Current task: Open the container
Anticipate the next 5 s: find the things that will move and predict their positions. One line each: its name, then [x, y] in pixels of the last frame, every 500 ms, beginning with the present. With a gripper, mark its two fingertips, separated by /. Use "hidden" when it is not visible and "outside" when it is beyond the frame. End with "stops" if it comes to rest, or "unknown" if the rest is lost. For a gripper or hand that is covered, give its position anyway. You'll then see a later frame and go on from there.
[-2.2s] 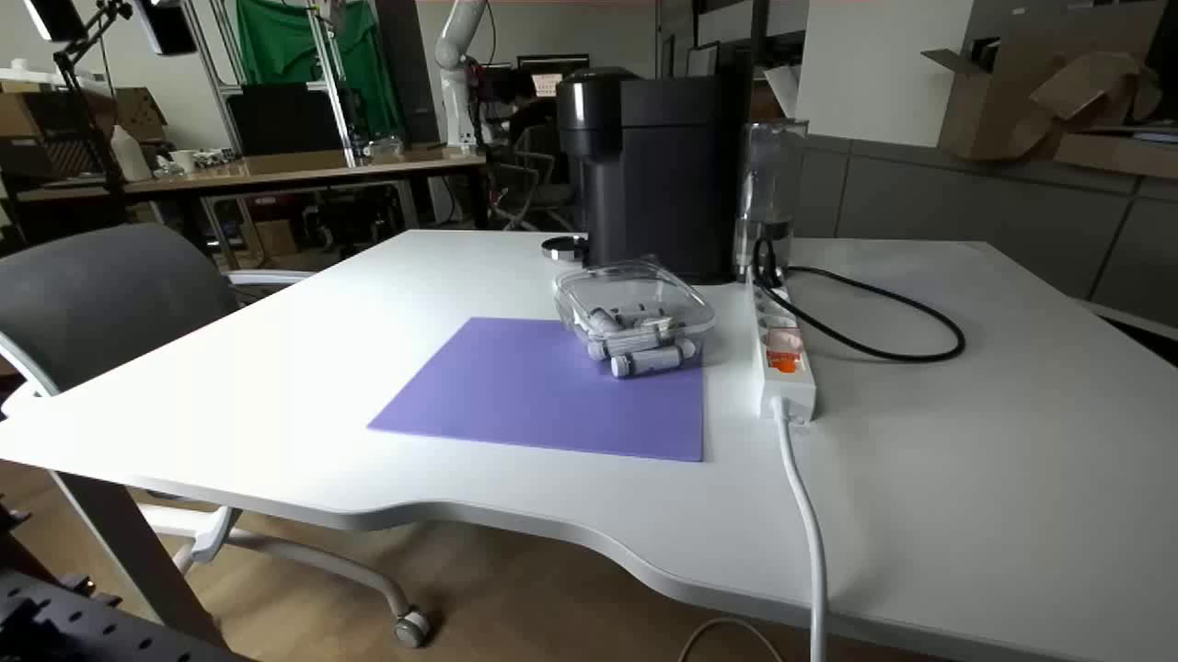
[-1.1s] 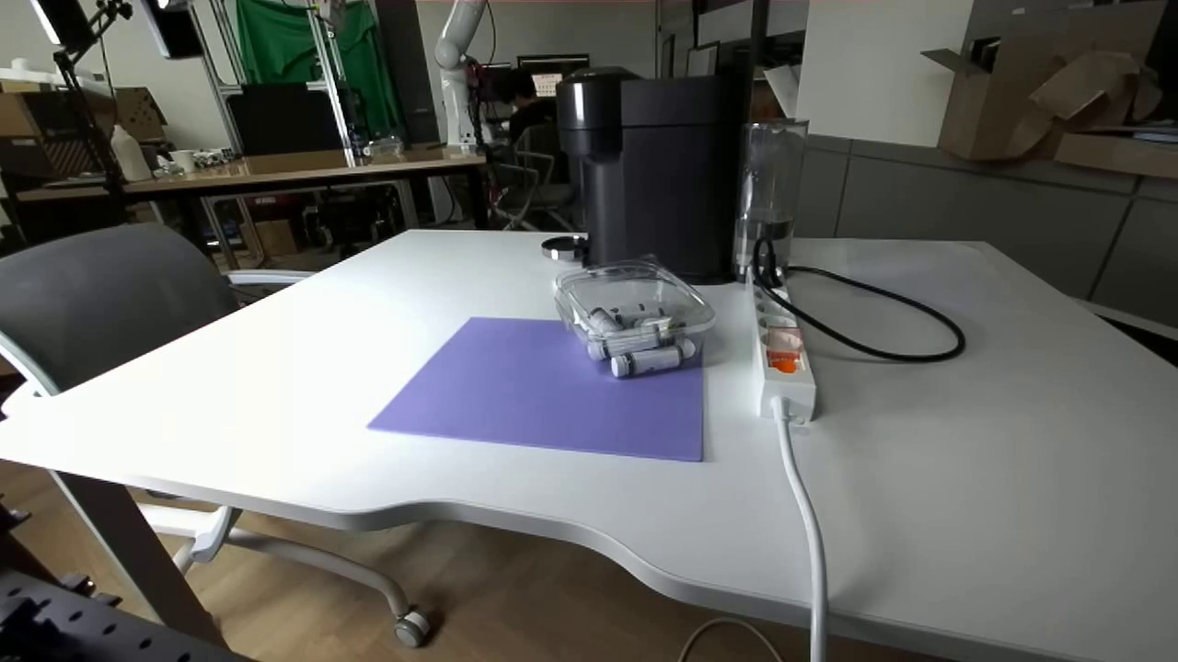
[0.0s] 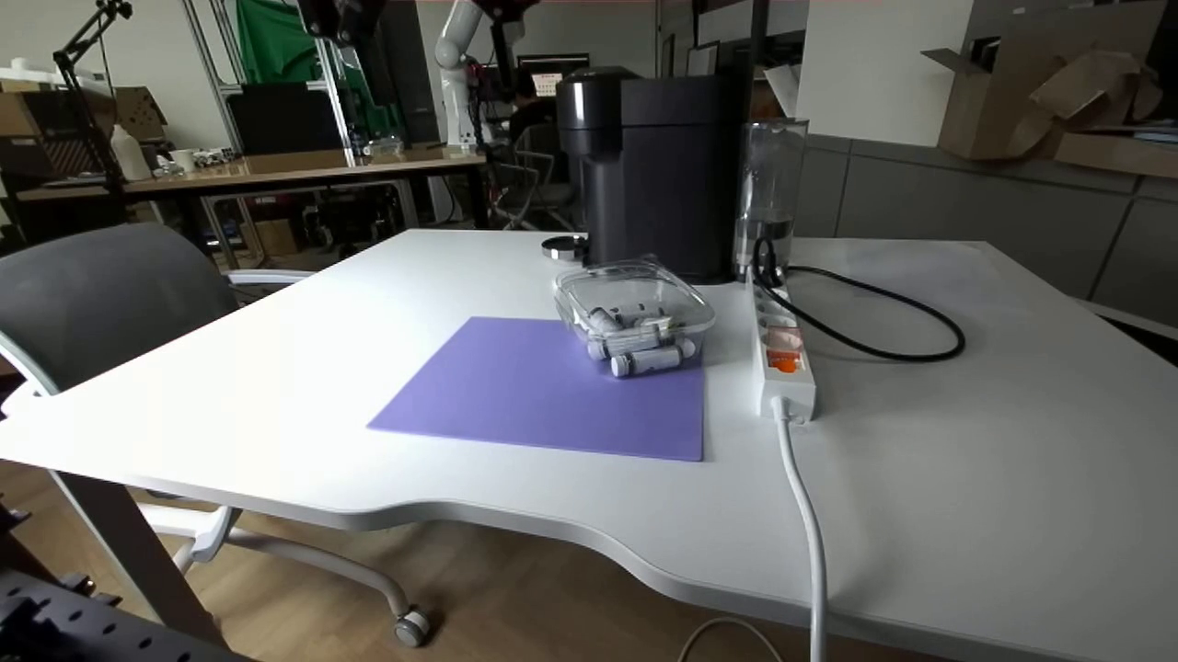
black two-finger gripper: [379, 103]/[508, 94] [517, 112]/[651, 96] [600, 131]/[733, 111] [641, 156]/[760, 140] [656, 177]/[756, 165] [643, 196]/[725, 186] [640, 222]/[722, 214] [637, 248]/[719, 243] [637, 276]/[711, 275] [635, 284]/[707, 285] [633, 289]/[703, 292]

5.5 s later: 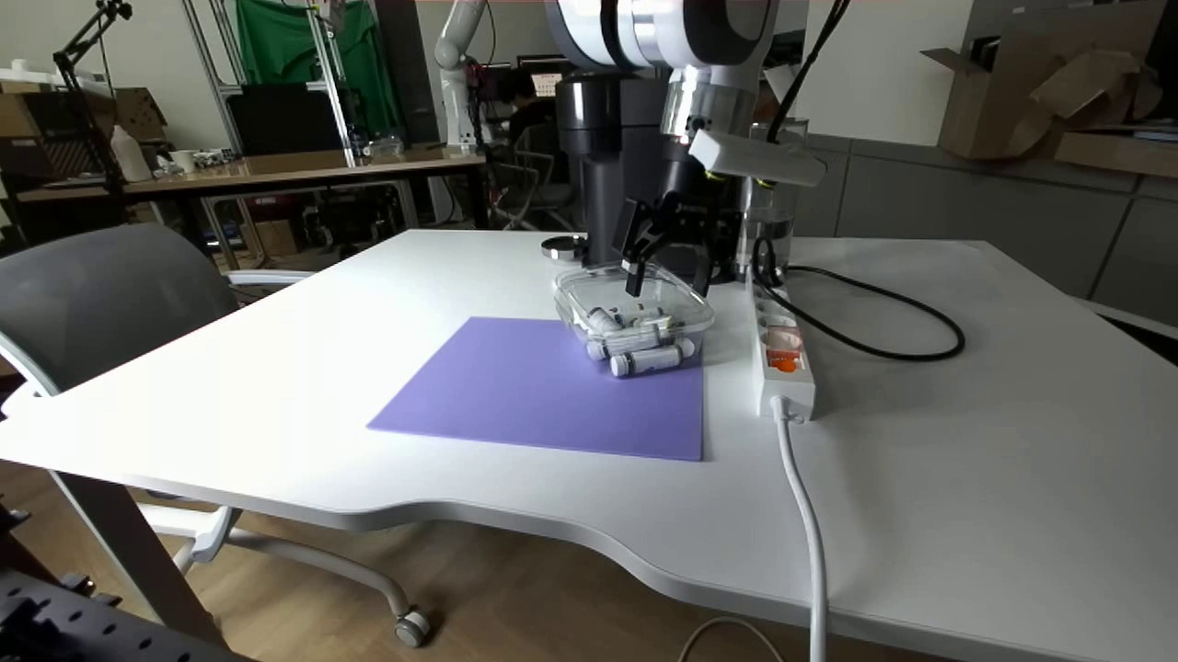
black two-finger gripper: [631, 294]/[699, 298] [627, 282]/[694, 284] [622, 270]/[688, 270] [613, 260]/[674, 258] [613, 254]/[672, 252] [614, 261]/[672, 258] [609, 270]/[667, 264] [602, 277]/[660, 269] [605, 273]/[657, 262] [593, 269]/[646, 259] [575, 260]/[634, 251]

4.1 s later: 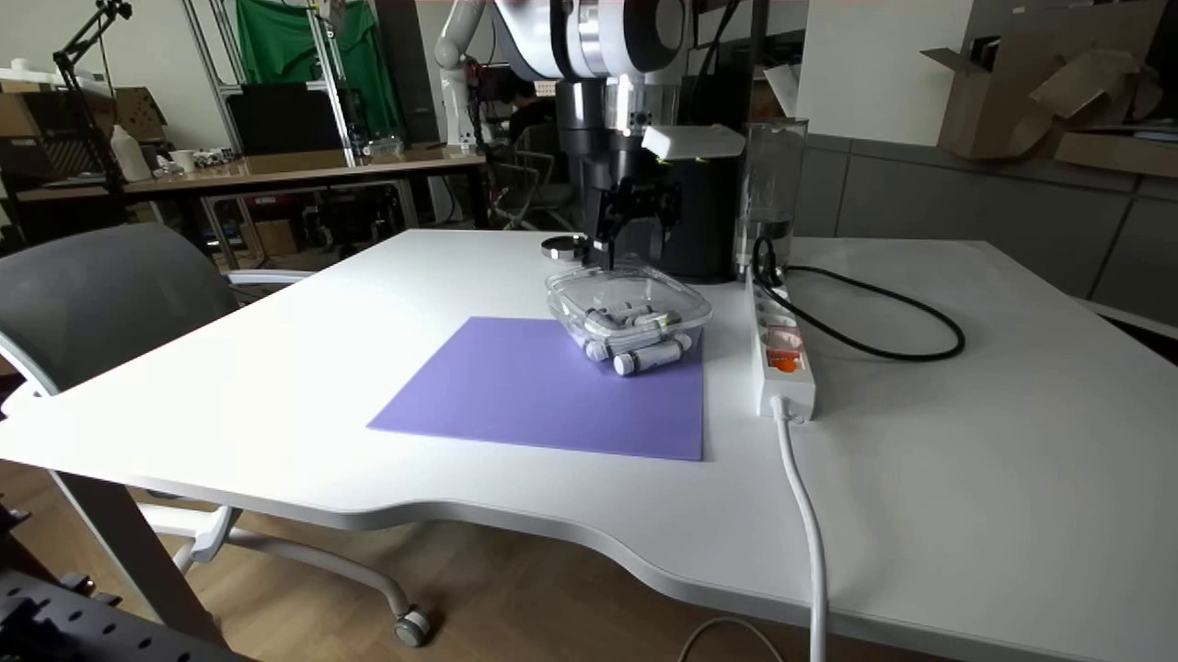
clear plastic hinged lid: [628, 292] [627, 292] [617, 281] [609, 264] [599, 249] [578, 250] [557, 253] [542, 260] [526, 267] [509, 306] [493, 371]
black two-finger gripper: [607, 270]/[657, 259] [588, 268]/[642, 259] [571, 257]/[631, 248] [554, 234]/[618, 233] [536, 214]/[603, 219] [508, 221]/[582, 219] [483, 230]/[563, 221] [473, 260]/[558, 239] [442, 275]/[526, 243] [404, 284]/[498, 249] [364, 285]/[475, 257]

